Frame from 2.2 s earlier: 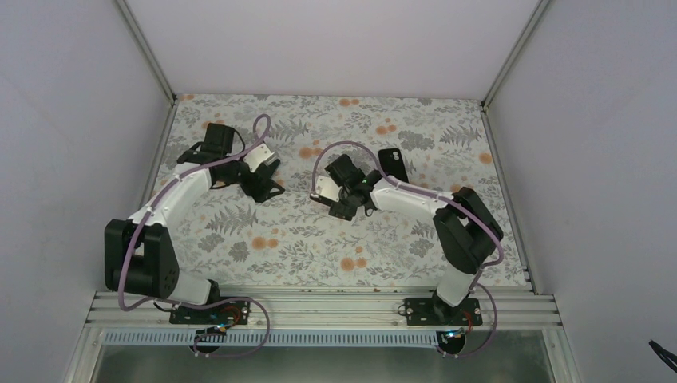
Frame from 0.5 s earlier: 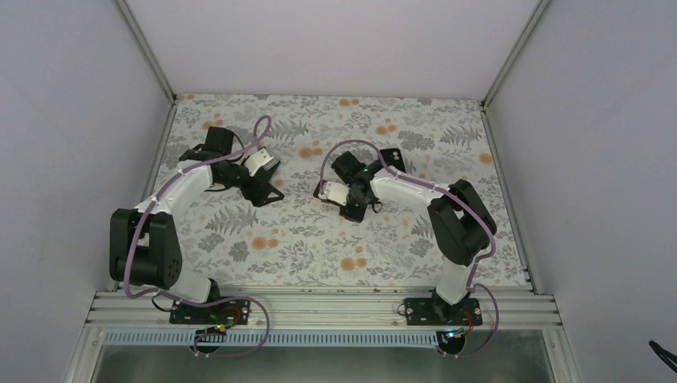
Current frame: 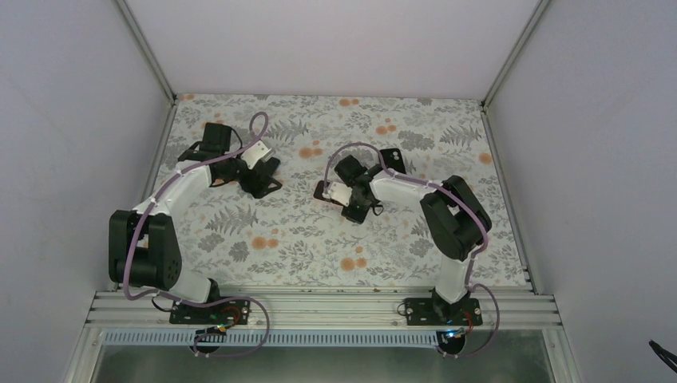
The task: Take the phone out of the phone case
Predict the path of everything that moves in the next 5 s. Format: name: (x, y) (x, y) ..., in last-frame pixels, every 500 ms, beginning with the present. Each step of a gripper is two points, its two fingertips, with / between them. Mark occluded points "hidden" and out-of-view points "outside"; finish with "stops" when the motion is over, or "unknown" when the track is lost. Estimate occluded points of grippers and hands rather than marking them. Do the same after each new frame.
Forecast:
black phone: (336, 195) (333, 186) (332, 181) (323, 186) (322, 189) (320, 192) (319, 195) (319, 195) (319, 195) (313, 185) (300, 171)
pink phone case: (336, 195) (333, 186) (332, 181) (323, 186) (322, 189) (320, 192) (319, 195) (319, 195) (319, 195) (313, 185) (300, 171)
robot's left gripper: (264, 166)/(280, 186) (261, 162)/(278, 182) (253, 161)/(271, 180) (247, 164)/(266, 182) (243, 162)/(261, 180) (243, 161)/(261, 179) (243, 163)/(261, 182) (242, 165)/(260, 182) (241, 164)/(259, 182) (244, 167)/(260, 183) (260, 168)/(268, 174)
robot's right gripper: (353, 214)/(354, 213) (357, 186)/(357, 186) (346, 170)/(347, 169) (323, 175)/(324, 174) (321, 184)/(332, 157) (323, 206)/(324, 179) (321, 211)/(322, 185) (321, 210)/(322, 184) (322, 206)/(324, 179) (323, 203)/(325, 185) (299, 183)/(304, 159)

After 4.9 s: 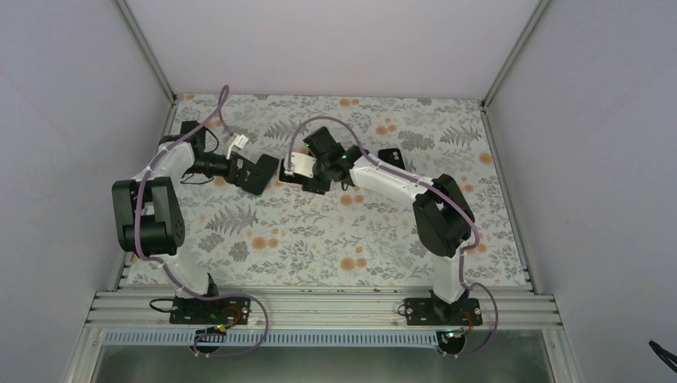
black phone: (304, 172) (287, 167) (283, 171) (281, 174) (276, 172) (287, 175) (288, 176) stops
pink phone case: (304, 172) (287, 167) (283, 171) (281, 174) (276, 172) (287, 174) (288, 175) stops
robot's left gripper: (257, 168)/(267, 176) (264, 171)/(268, 173) (266, 173)/(268, 174) (268, 174)/(268, 174) (262, 172)/(263, 174) (272, 174)/(273, 177) (273, 175)/(274, 178) (273, 175)/(273, 178) (272, 176)/(272, 179) stops
robot's right gripper: (305, 186)/(310, 163) (287, 179)/(292, 155) (283, 184)/(288, 159) (281, 187)/(286, 160) (308, 165)/(320, 132) (320, 176)/(326, 144) stops

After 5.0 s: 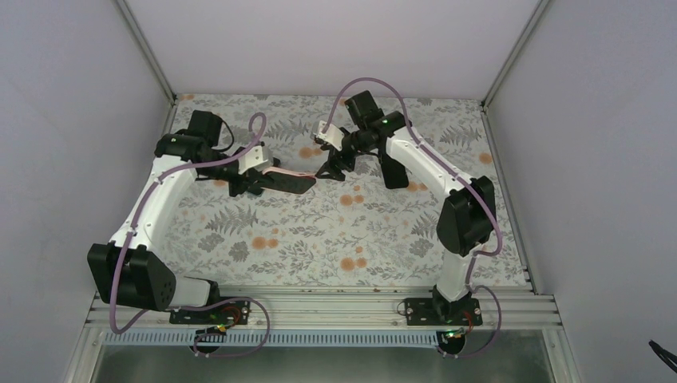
black phone: (287, 181) (288, 180) (293, 177) (299, 179) (307, 190) (308, 187) stops
pink phone case: (287, 180) (288, 179) (293, 176) (299, 178) (307, 189) (308, 186) stops
robot's left gripper: (273, 181)/(273, 184) (275, 180)/(275, 183) (280, 178)/(281, 181) (285, 176)/(285, 179) (290, 187)/(290, 190) (292, 183)/(292, 187) stops
robot's right gripper: (319, 174)/(325, 147) (318, 174)/(326, 146) (319, 167)/(331, 138) (331, 140)/(347, 115) (355, 138)/(372, 115) (346, 179)/(354, 149) (344, 188)/(351, 159) (342, 187)/(348, 157) (341, 184)/(349, 155) (337, 172)/(347, 142) (346, 185)/(353, 153)

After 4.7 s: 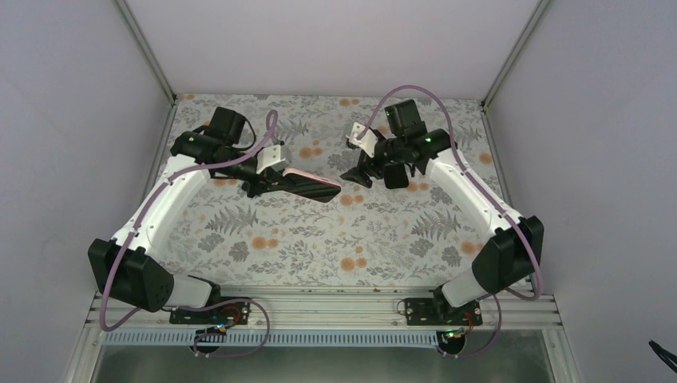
black phone: (312, 186) (311, 184) (311, 183) (309, 183) (307, 185) (300, 192) (291, 198) (281, 204) (294, 172) (323, 110) (340, 75)
pink phone case: (312, 185) (311, 183) (311, 182) (309, 182) (307, 184) (300, 191) (291, 197) (281, 203) (294, 172) (323, 110) (340, 75)
robot's left gripper: (294, 183)/(294, 186) (294, 181)/(294, 184) (294, 181)/(294, 185) (293, 181)/(293, 184) (293, 181)/(293, 184) (280, 186)/(281, 189) (269, 195)/(270, 197) (263, 199)/(264, 202) (267, 153)/(275, 170) (248, 80)/(275, 120) (307, 92)/(328, 127)
robot's right gripper: (342, 177)/(351, 146) (345, 187)/(352, 155) (342, 187)/(349, 157) (340, 184)/(347, 154) (329, 181)/(337, 152) (306, 193)/(302, 164) (297, 205)/(289, 185) (289, 209)/(288, 208) (294, 202)/(294, 201) (324, 133)/(325, 133) (348, 83)/(349, 83)

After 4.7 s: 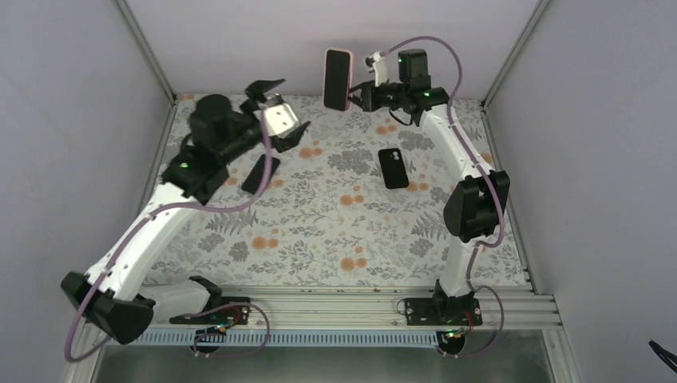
black phone: (337, 79) (342, 72) (347, 65) (351, 58) (352, 57) (352, 55) (348, 56) (345, 54) (340, 59) (268, 93) (215, 134)
pink phone case: (337, 79) (343, 72) (348, 65) (352, 58) (353, 57) (353, 55) (349, 56) (347, 54) (343, 59) (393, 103) (428, 143)
robot's left gripper: (283, 81)/(307, 121) (318, 86)/(339, 119) (329, 77)/(354, 109) (328, 72)/(355, 100) (329, 70)/(356, 100) (327, 69)/(354, 95) (314, 67)/(336, 78) (327, 72)/(335, 75) (329, 77)/(332, 79) (286, 81)/(288, 83) (196, 149)/(197, 151)
robot's right gripper: (344, 95)/(345, 95) (353, 82)/(354, 81) (356, 77)/(358, 77) (356, 78)/(357, 78) (355, 81)/(356, 80) (355, 80)/(356, 80) (346, 78)/(347, 78) (343, 79)/(344, 78) (343, 81)/(345, 80) (418, 98)/(420, 98) (447, 168)/(448, 168)

